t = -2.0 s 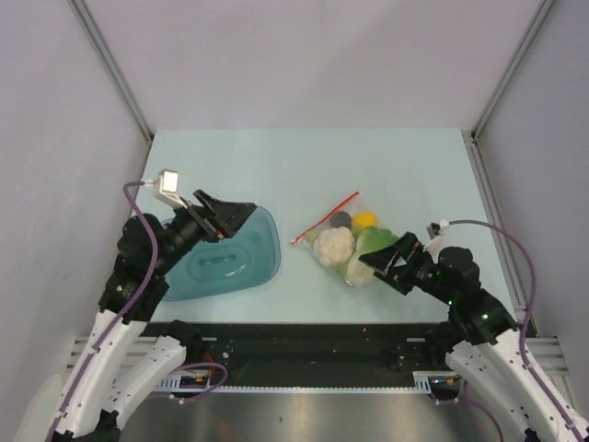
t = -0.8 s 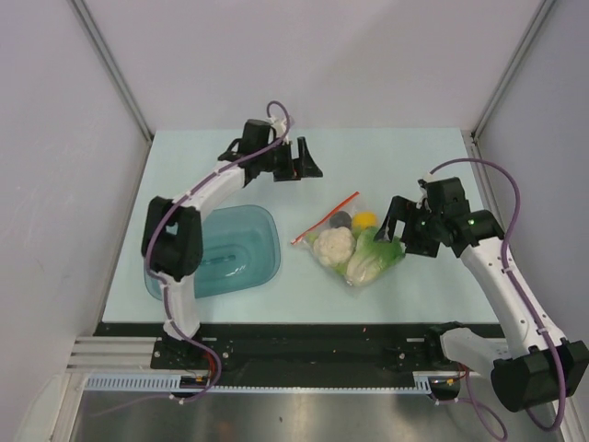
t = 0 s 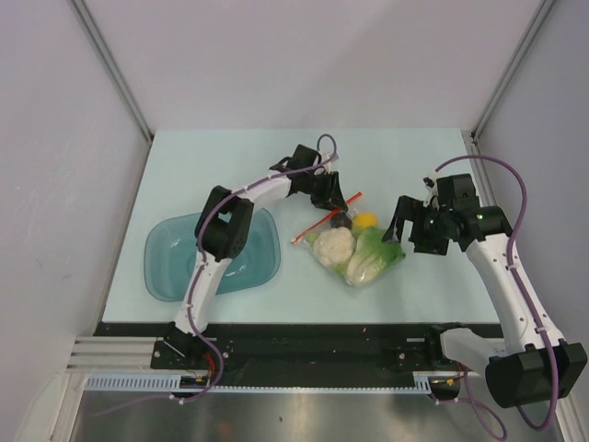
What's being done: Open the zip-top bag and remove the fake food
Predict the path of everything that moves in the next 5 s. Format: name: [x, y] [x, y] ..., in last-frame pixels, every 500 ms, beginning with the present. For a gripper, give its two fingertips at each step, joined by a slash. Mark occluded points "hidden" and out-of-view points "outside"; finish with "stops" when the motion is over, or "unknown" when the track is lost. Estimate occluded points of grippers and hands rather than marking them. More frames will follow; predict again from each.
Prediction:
clear zip-top bag with red zipper: [350, 241] [355, 242] [365, 240] [370, 245] [373, 252] [374, 257] [371, 259] [368, 257] [363, 258] [358, 253] [355, 234]
dark purple fake fruit: [341, 221] [350, 219] [369, 222] [377, 229] [382, 236] [386, 237] [379, 240] [376, 242] [370, 238] [365, 234] [358, 213]
fake cauliflower: [332, 247] [337, 249] [350, 250] [356, 255] [359, 260] [361, 261] [357, 266] [361, 270] [359, 270] [356, 269] [354, 247]
yellow fake lemon: [364, 223] [374, 224] [389, 227] [395, 231] [398, 235] [399, 236] [392, 236] [383, 231] [377, 230] [367, 228] [356, 207]
green fake lettuce: [373, 256] [375, 263] [380, 265] [383, 267] [384, 270] [385, 271] [381, 272] [374, 270] [368, 271] [360, 271] [355, 251]
robot's left gripper: [341, 212]/[348, 211] [355, 203]/[355, 203] [376, 200]/[376, 200] [387, 211]/[387, 211] [393, 219]/[393, 219] [363, 226]/[384, 237] [341, 232]/[362, 249] [357, 247]/[358, 249] [360, 241]/[360, 241] [357, 236]/[357, 236] [357, 213]/[357, 213]
robot's right gripper: [384, 240]/[414, 248] [384, 242]/[414, 252] [395, 196]/[423, 217] [398, 189]/[421, 210] [398, 199]/[407, 207] [406, 207]/[406, 207] [391, 208]/[391, 208] [382, 210]/[382, 210] [376, 206]/[402, 215] [384, 245]/[413, 248] [365, 271]/[390, 262]

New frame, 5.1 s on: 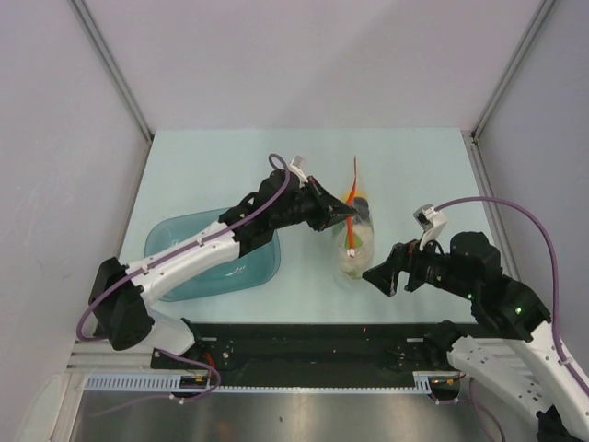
clear zip-top bag with red zipper: [354, 230] [346, 233] [347, 238] [344, 260] [348, 265] [349, 269] [343, 271] [340, 275] stops
dark purple fake fruit: [357, 209] [351, 208] [347, 211] [339, 229] [340, 236] [338, 244] [326, 256] [320, 265] [320, 273] stops
fake cauliflower: [354, 243] [346, 245] [351, 248] [354, 265] [359, 269] [363, 275] stops
yellow fake lemon: [354, 203] [345, 203] [338, 214] [327, 240] [328, 243] [326, 248] [316, 263] [311, 275] [314, 286] stops
green fake lettuce: [354, 247] [343, 248] [343, 255] [339, 279] [344, 281] [347, 286] [348, 291] [348, 294] [353, 298] stops
robot's left gripper: [355, 211]/[355, 211] [351, 206]/[351, 206] [349, 205]/[349, 205] [329, 214]/[342, 201] [361, 206]/[371, 224] [363, 247]/[363, 256] [357, 246]/[357, 246] [357, 253]/[357, 253] [361, 237]/[364, 252] [368, 233]/[372, 248] [366, 241]/[368, 245]
robot's right gripper: [363, 273]/[386, 261] [345, 260]/[370, 241] [358, 241]/[362, 238] [361, 241]/[362, 240] [364, 246]/[365, 245] [364, 252]/[365, 251] [367, 255]/[381, 243] [364, 249]/[372, 243] [365, 250]/[365, 250] stops

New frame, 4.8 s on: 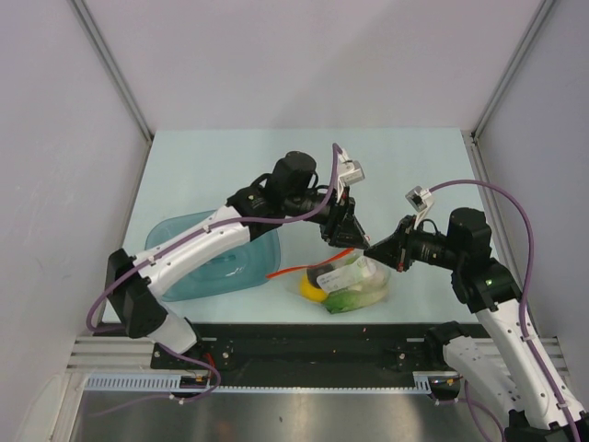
clear zip-top bag with red zipper: [341, 279] [341, 279] [341, 278] [342, 273] [344, 265] [351, 258] [350, 254] [349, 253] [352, 256] [351, 262] [349, 268]
dark purple fake fruit: [320, 274] [320, 274] [320, 271] [325, 264] [330, 260] [339, 253] [338, 250] [338, 246] [345, 248] [347, 254] [348, 261]
fake cauliflower: [366, 277] [366, 277] [366, 275] [369, 273] [370, 264] [376, 256] [374, 251] [367, 243] [367, 241] [368, 244] [368, 251]
yellow fake lemon: [314, 286] [314, 286] [313, 284] [316, 279] [317, 275] [323, 269] [322, 268] [328, 271] [334, 275] [336, 279] [335, 285]
green fake lettuce: [353, 298] [353, 298] [353, 297] [354, 295] [352, 288] [354, 281] [351, 277] [346, 281] [345, 283] stops
robot's left gripper: [366, 237]/[369, 246] [367, 244]/[367, 244] [367, 245]/[367, 245] [361, 242]/[361, 242] [335, 250]/[335, 250] [311, 250]/[311, 250] [294, 253]/[294, 253] [310, 262]/[310, 262] [329, 263]/[329, 263] [330, 272]/[330, 272] [330, 241]/[346, 251]
robot's right gripper: [365, 250]/[365, 250] [365, 251]/[365, 251] [360, 247]/[361, 246] [367, 243]/[367, 243] [382, 237]/[382, 237] [392, 230]/[392, 230] [393, 223]/[393, 223] [376, 214]/[396, 220] [382, 238]/[405, 256] [360, 229]/[375, 245] [363, 243]/[367, 246]

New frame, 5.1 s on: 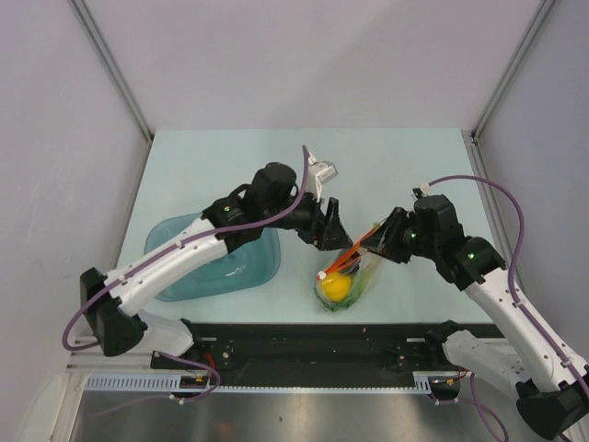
clear zip-top bag with red zipper: [349, 269] [351, 269] [355, 264] [358, 255] [359, 251] [357, 250] [355, 250] [354, 253] [354, 255] [361, 259] [362, 261]
dark purple fake fruit: [348, 262] [350, 266] [349, 266] [362, 261] [364, 257] [362, 257] [359, 258] [358, 258] [356, 256] [349, 237] [278, 223]
fake cauliflower: [368, 252] [371, 251] [370, 246] [365, 239] [362, 236] [362, 236] [362, 236] [362, 239] [362, 238] [366, 244] [367, 247]
yellow fake lemon: [335, 286] [337, 289] [336, 289] [344, 282] [346, 277] [344, 277] [342, 278] [339, 279] [341, 281] [346, 285] [348, 287]
robot's left gripper: [337, 234]/[353, 245] [338, 246]/[353, 255] [347, 251]/[351, 253] [341, 232]/[341, 232] [340, 227]/[353, 234] [364, 237]/[370, 240] [355, 249]/[369, 258] [350, 256]/[368, 268] [352, 257]/[360, 263] [340, 233]/[350, 241] [245, 224]/[259, 225]
robot's right gripper: [362, 242]/[369, 247] [364, 246]/[373, 252] [369, 253]/[369, 253] [388, 244]/[388, 244] [378, 244]/[378, 244] [375, 244]/[375, 244] [373, 244]/[373, 244] [371, 247]/[371, 247] [373, 250]/[373, 250] [375, 256]/[375, 256] [376, 260]/[376, 260]

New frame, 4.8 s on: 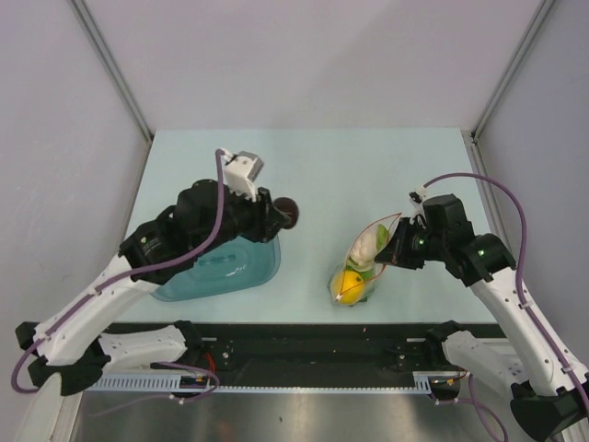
dark purple fake fruit: [284, 213] [262, 247] [257, 260] [255, 247] [249, 237] [249, 237] [249, 237] [249, 237] [249, 237] [249, 237] hidden
yellow fake lemon: [348, 286] [347, 287] [347, 288] [348, 288] [348, 288] [348, 288] [349, 288] [349, 281] [350, 273] [353, 272] [356, 278]
robot's left gripper: [277, 212]/[290, 217] [238, 256]/[251, 257] [251, 256]/[268, 258] [250, 240]/[270, 241] [310, 244]/[325, 252] [373, 245]/[377, 248] [382, 253]/[387, 257] [363, 238]/[381, 249] [354, 228]/[380, 244] [365, 231]/[365, 231] [363, 239]/[363, 239]
robot's right gripper: [377, 259]/[377, 259] [375, 263]/[375, 263] [375, 264]/[375, 264] [377, 268]/[377, 268] [377, 267]/[377, 267] [378, 263]/[378, 263] [383, 265]/[383, 265] stops

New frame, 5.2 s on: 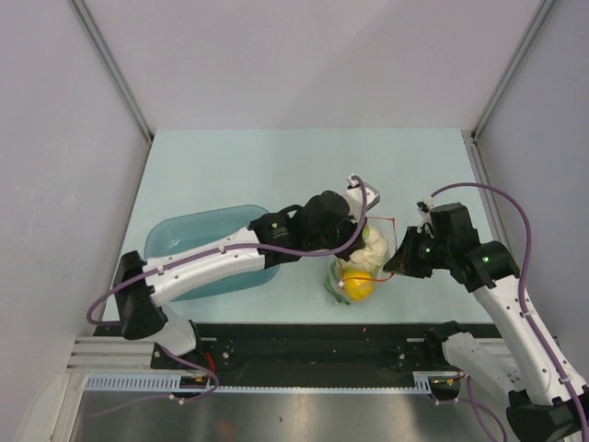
fake cauliflower: [368, 248] [374, 236] [358, 211] [308, 194] [232, 194] [235, 242] [247, 249] [248, 249] [247, 247] stops
robot's left gripper: [362, 243]/[362, 243] [364, 229]/[364, 229] [361, 214]/[361, 214] [291, 172]/[291, 172] [220, 188]/[220, 188] [224, 235]/[230, 234] [234, 219]/[254, 215] [366, 230]/[371, 235] [390, 244]/[391, 244] [363, 264]/[372, 271] [346, 281]/[363, 297]

